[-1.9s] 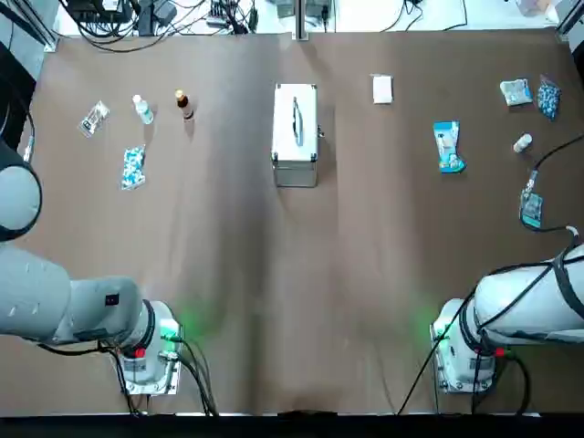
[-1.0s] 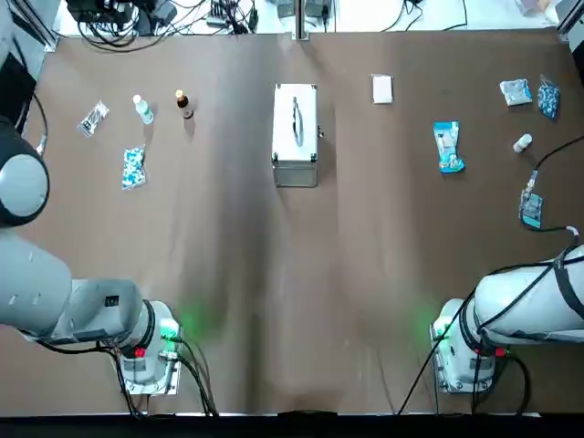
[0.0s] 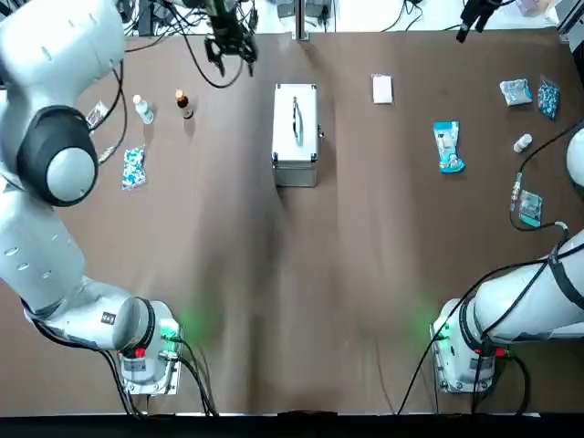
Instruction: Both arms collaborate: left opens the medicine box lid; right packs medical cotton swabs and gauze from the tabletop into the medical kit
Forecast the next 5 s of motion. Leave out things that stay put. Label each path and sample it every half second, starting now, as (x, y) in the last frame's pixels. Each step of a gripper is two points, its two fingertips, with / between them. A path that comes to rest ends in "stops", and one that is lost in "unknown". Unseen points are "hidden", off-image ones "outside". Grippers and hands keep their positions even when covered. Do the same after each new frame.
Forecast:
silver medicine box lid with handle: (295, 124) (295, 124) (295, 124) (295, 124) (295, 124) (295, 124) (295, 124) (295, 123) (293, 118) (286, 111) (277, 108)
left gripper: (223, 76)/(251, 76) (245, 91)/(272, 90) (267, 107)/(293, 104) (283, 118)/(305, 114) (288, 117)/(300, 115) (291, 117)/(297, 116) (292, 117)/(297, 116) (292, 116)/(297, 115) (287, 111)/(292, 110) (276, 105)/(280, 104) (265, 101)/(270, 100)
right gripper: (460, 41)/(479, 31) (426, 65)/(437, 50) (392, 88)/(394, 69) (360, 112)/(356, 88) (340, 128)/(336, 102) (328, 138)/(325, 112) (324, 143)/(321, 120) (322, 142)/(320, 124) (321, 138)/(319, 128) stops

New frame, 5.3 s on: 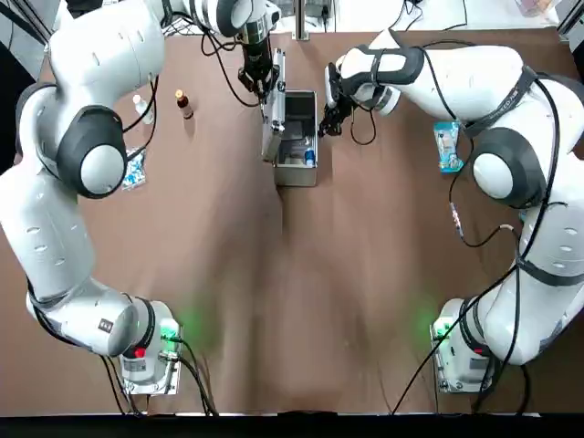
silver medicine box lid with handle: (274, 107) (270, 107) (262, 108) stops
left gripper: (261, 100)/(266, 99) (253, 99)/(260, 97) (231, 91)/(248, 88) (214, 82)/(237, 79) (180, 56)/(209, 54) (131, 27)/(162, 28) (99, 13)/(129, 15) outside outside outside outside
right gripper: (320, 136)/(319, 130) (320, 136)/(319, 130) (320, 137)/(319, 130) (320, 137)/(319, 130) (321, 139)/(319, 128) (326, 136)/(323, 116) (347, 107)/(343, 82) (383, 63)/(379, 41) (407, 37)/(406, 18) (422, 24)/(430, 9) (431, 19)/(451, 8)

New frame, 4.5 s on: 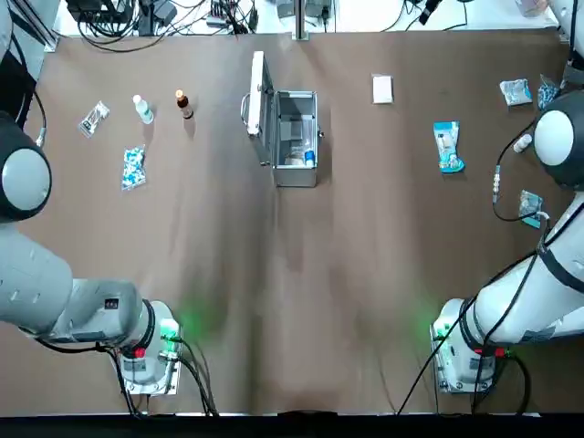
right gripper: (422, 23)/(432, 9) (432, 19)/(452, 8) outside outside (486, 7)/(524, 7) (477, 20)/(511, 22) (467, 45)/(498, 49) (451, 86)/(479, 89) (441, 120)/(465, 123) (439, 144)/(460, 148) (444, 152)/(457, 153)

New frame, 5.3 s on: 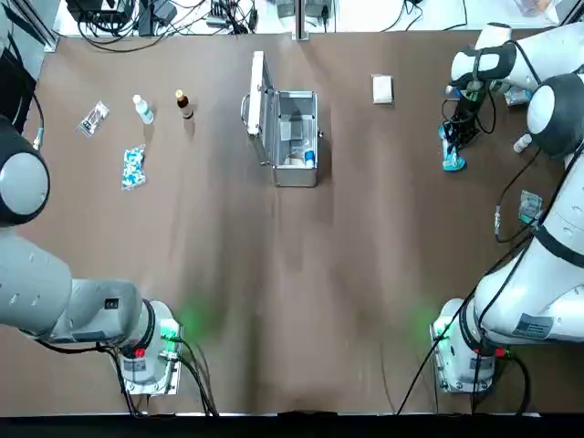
blue cotton swab packet: (451, 147) (430, 118) (389, 116) (343, 122) (297, 127) (294, 141) (293, 147) stops
right gripper: (449, 152)/(454, 153) (429, 122)/(434, 123) (388, 120)/(392, 121) (341, 125)/(346, 126) (294, 130)/(299, 131) (301, 111)/(318, 117) (325, 88)/(348, 94) (358, 77)/(380, 80) (372, 83)/(392, 85) (372, 87)/(390, 89) (372, 92)/(388, 94)

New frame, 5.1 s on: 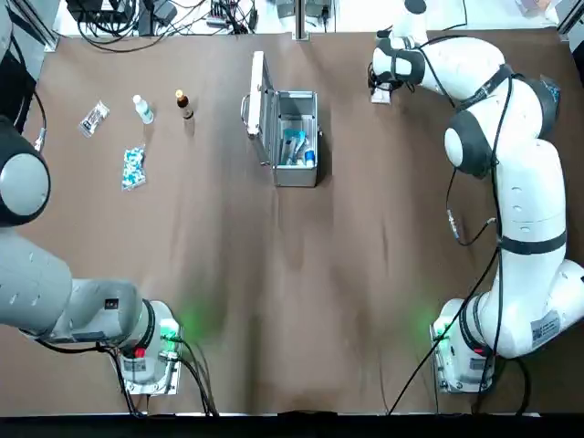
white gauze packet: (381, 89) (358, 91) (336, 92) (314, 101) (295, 138) (287, 140) stops
right gripper: (372, 93)/(388, 95) (352, 93)/(365, 95) (331, 92)/(343, 94) (311, 96)/(322, 98) (290, 116)/(310, 120) (293, 102)/(318, 109) (346, 60)/(373, 66) (391, 35)/(420, 40) (435, 13)/(466, 17) (460, 4)/(492, 6) (464, 8)/(499, 7)

